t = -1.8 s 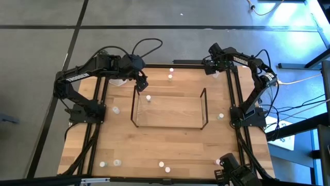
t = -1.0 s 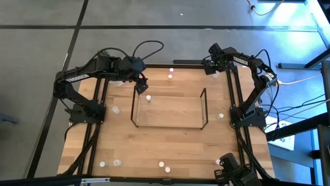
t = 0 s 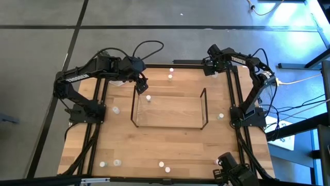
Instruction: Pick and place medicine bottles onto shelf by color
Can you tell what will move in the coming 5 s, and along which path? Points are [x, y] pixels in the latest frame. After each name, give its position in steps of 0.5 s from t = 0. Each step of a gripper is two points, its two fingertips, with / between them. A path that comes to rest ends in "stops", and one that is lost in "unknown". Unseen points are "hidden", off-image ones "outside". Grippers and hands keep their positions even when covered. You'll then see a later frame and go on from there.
white medicine bottle: [216, 74] [216, 73] [212, 68] hidden hidden hidden hidden [162, 99] stops
robot's left gripper: [142, 71]/[147, 79] [142, 71]/[147, 79] [142, 71]/[147, 79] [142, 71]/[147, 79] [143, 73]/[147, 82] [143, 78]/[147, 87] [142, 79]/[146, 88] [142, 86]/[145, 94] stops
robot's right gripper: [214, 74]/[219, 73] [214, 74]/[219, 73] [210, 67]/[214, 65] [194, 72]/[197, 68] [180, 81]/[182, 76] [173, 92]/[174, 87] [165, 98]/[164, 93] [163, 101]/[162, 97] stops

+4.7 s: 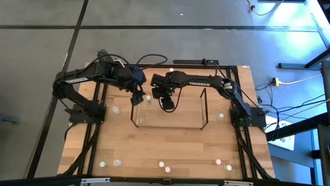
robot's left gripper: [142, 85]/[145, 94] [142, 85]/[145, 94] [142, 84]/[145, 93] [142, 84]/[145, 93] [142, 84]/[145, 93] [142, 83]/[145, 92] [139, 78]/[146, 84] [140, 74]/[148, 79] stops
robot's right gripper: [162, 102]/[161, 97] [163, 101]/[162, 97] [162, 101]/[161, 96] [162, 102]/[161, 96] [162, 101]/[161, 95] [166, 88]/[167, 82] [170, 78]/[175, 74] [171, 79]/[175, 76] [170, 79]/[175, 76] [169, 78]/[173, 75] [167, 77]/[172, 74]

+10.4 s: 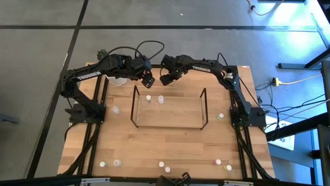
robot's left gripper: [142, 72]/[149, 78] [142, 72]/[149, 78] [142, 72]/[149, 78] [142, 72]/[149, 78] [145, 73]/[150, 81] [147, 80]/[149, 89] [142, 78]/[145, 88] stops
robot's right gripper: [170, 81]/[173, 79] [173, 80]/[176, 78] [177, 84]/[178, 81] [177, 91]/[177, 87] [175, 96]/[175, 92] [173, 101]/[172, 97] [170, 100]/[169, 96] [176, 103]/[175, 99] stops

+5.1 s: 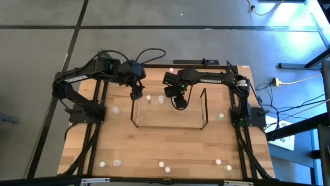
robot's left gripper: [142, 78]/[145, 87] [142, 78]/[145, 87] [142, 78]/[145, 87] [142, 78]/[145, 87] [142, 78]/[145, 87] [142, 78]/[145, 87] [144, 77]/[147, 86] [144, 72]/[148, 81] stops
robot's right gripper: [175, 102]/[174, 97] [175, 102]/[174, 96] [175, 101]/[174, 96] [177, 102]/[176, 96] [177, 99]/[175, 93] [171, 78]/[173, 73] [171, 71]/[175, 68] [170, 70]/[175, 67] [170, 70]/[174, 67] [170, 70]/[174, 67] [167, 68]/[172, 65]

